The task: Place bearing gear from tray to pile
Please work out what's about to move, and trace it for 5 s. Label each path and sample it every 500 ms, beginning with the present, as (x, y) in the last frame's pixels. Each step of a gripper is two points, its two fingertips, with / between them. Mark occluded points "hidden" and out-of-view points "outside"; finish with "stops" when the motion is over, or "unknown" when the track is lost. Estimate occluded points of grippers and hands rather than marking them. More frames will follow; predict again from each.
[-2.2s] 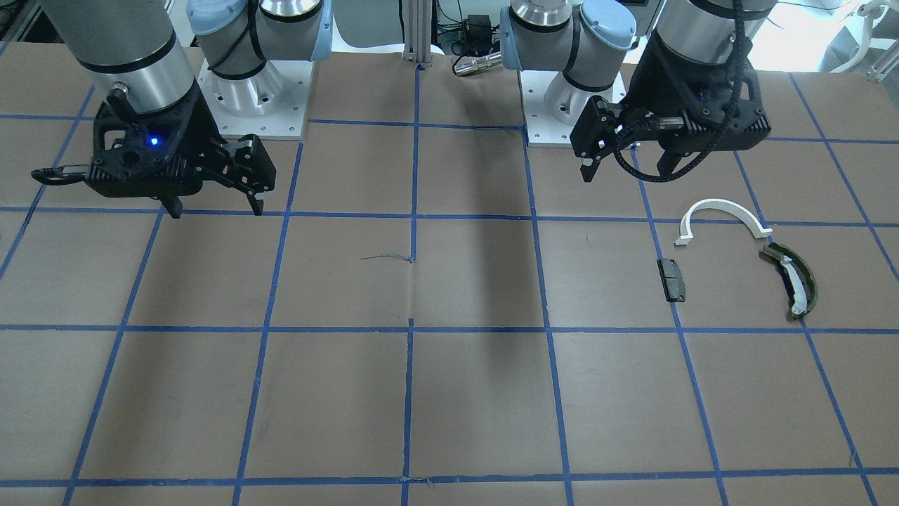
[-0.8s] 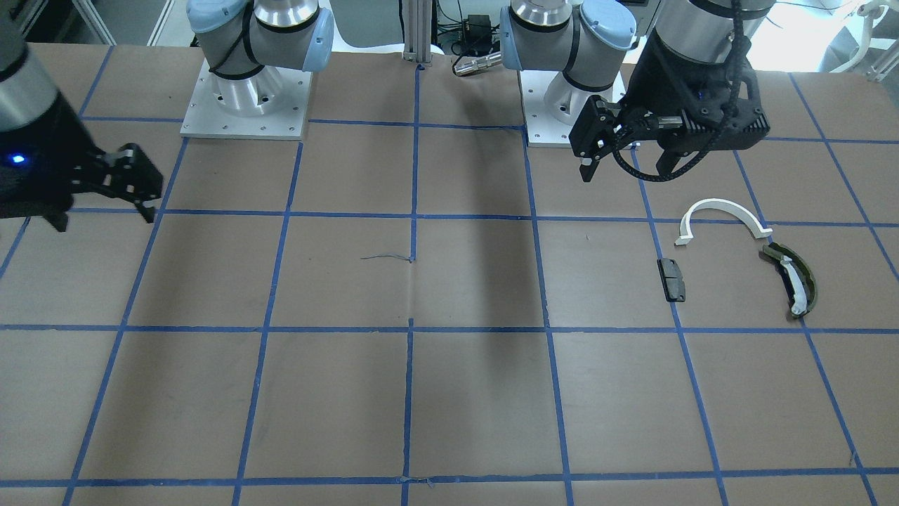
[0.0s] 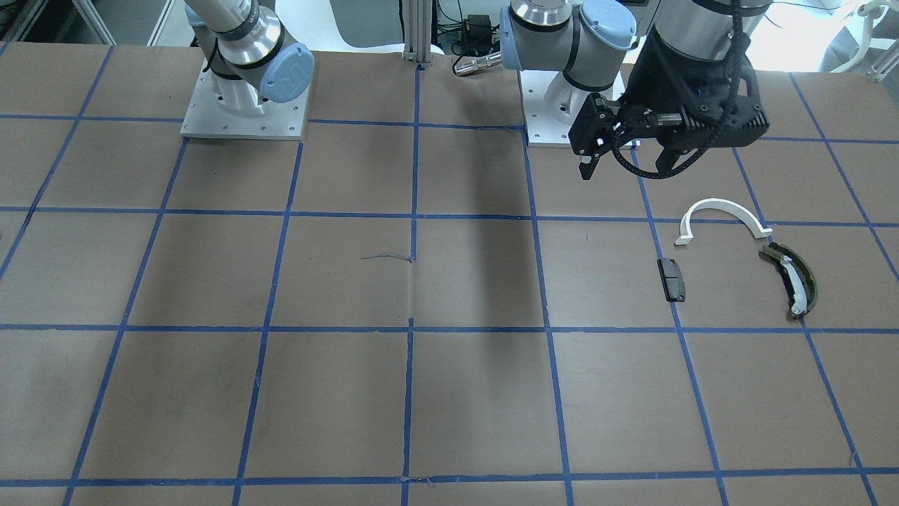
robot's left gripper: (656, 172)/(587, 175) (656, 173)/(587, 176) (656, 173)/(587, 176) (656, 173)/(587, 176) (657, 174)/(587, 177) (656, 173)/(587, 176) (654, 174)/(585, 177) (653, 174)/(585, 177) (656, 174)/(588, 178) (644, 197)/(578, 200) (581, 254)/(523, 255)
robot's right gripper: outside outside outside outside outside outside (122, 303)/(105, 310) (304, 308)/(290, 311) (391, 304)/(378, 306) (406, 305)/(373, 309) (285, 313)/(225, 326)

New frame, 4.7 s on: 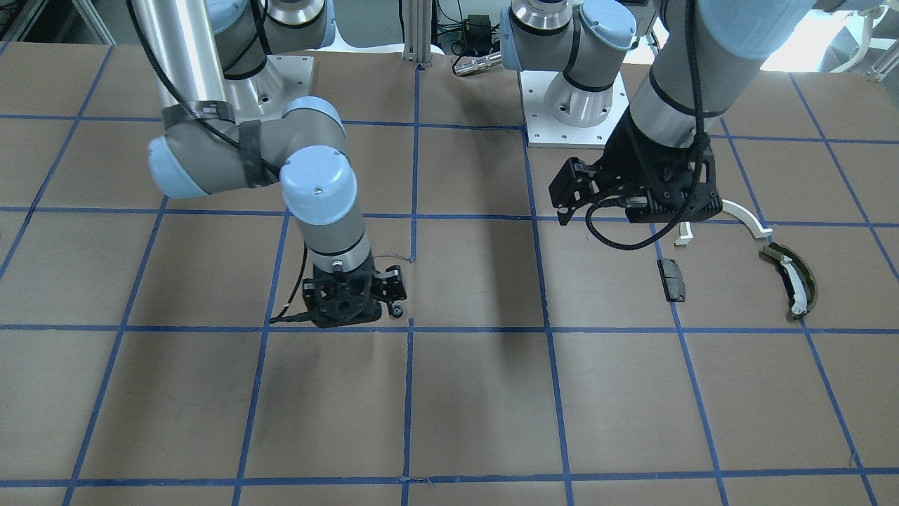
robot's left gripper: (627, 216)/(564, 218) (543, 271)/(486, 272) (456, 296)/(402, 300) (426, 307)/(375, 312) (419, 310)/(377, 314) (405, 311)/(386, 313) (402, 311)/(389, 312) (426, 310)/(413, 311) (551, 308)/(537, 308) (651, 290)/(638, 290) (718, 274)/(706, 273)
robot's right gripper: (388, 309)/(342, 316) (207, 314)/(143, 330) (12, 276)/outside outside outside outside outside outside outside (156, 305)/(140, 312) (349, 321)/(335, 324)

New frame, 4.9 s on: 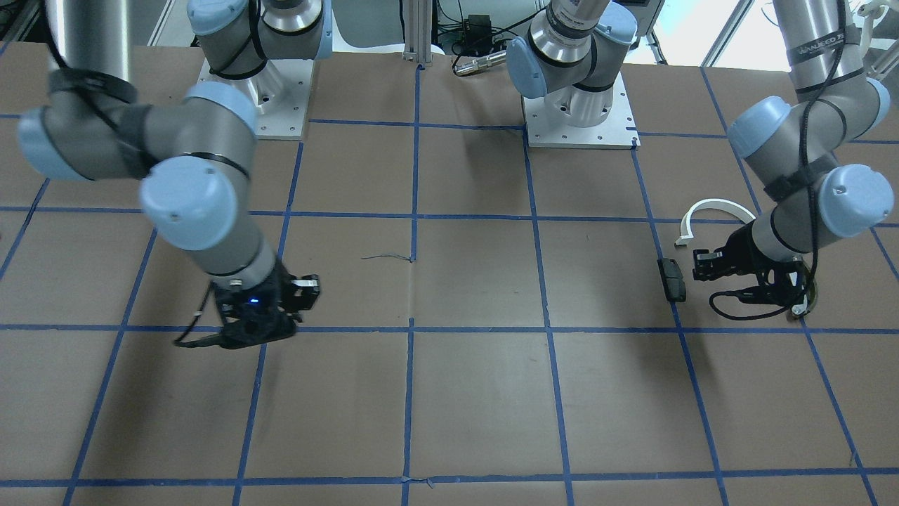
robot's left gripper: (713, 275)/(701, 274) (726, 273)/(715, 272) (748, 296)/(710, 294) (673, 323)/(625, 323) (561, 326)/(513, 332) (477, 315)/(427, 322) (460, 315)/(414, 322) (451, 319)/(408, 325) (440, 321)/(413, 325) (434, 320)/(421, 321) (504, 313)/(490, 314)
robot's right gripper: (331, 320)/(316, 322) (425, 320)/(412, 322) (422, 321)/(375, 328) (338, 264)/(273, 271) (301, 211)/(230, 218) (294, 209)/(222, 216) (294, 212)/(222, 218) (294, 212)/(222, 218) (294, 212)/(221, 218) (290, 207)/(217, 213) (278, 195)/(204, 199)

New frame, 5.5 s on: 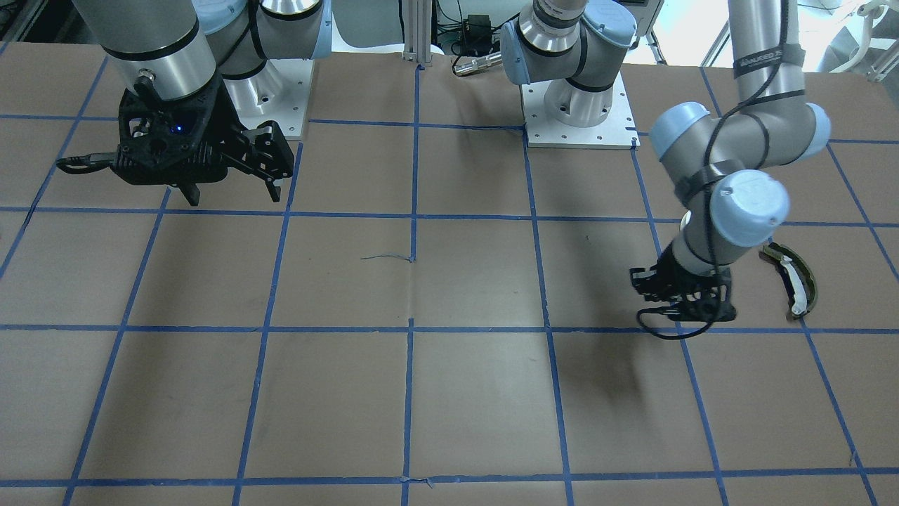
robot's left gripper: (655, 296)/(641, 297) (734, 273)/(722, 272) (743, 261)/(732, 260) (746, 272)/(735, 271) (742, 279)/(730, 278) (758, 283)/(724, 278) (727, 297)/(686, 291) (682, 267)/(632, 259) (658, 199)/(603, 190) (647, 192)/(593, 188) (677, 197)/(610, 193)

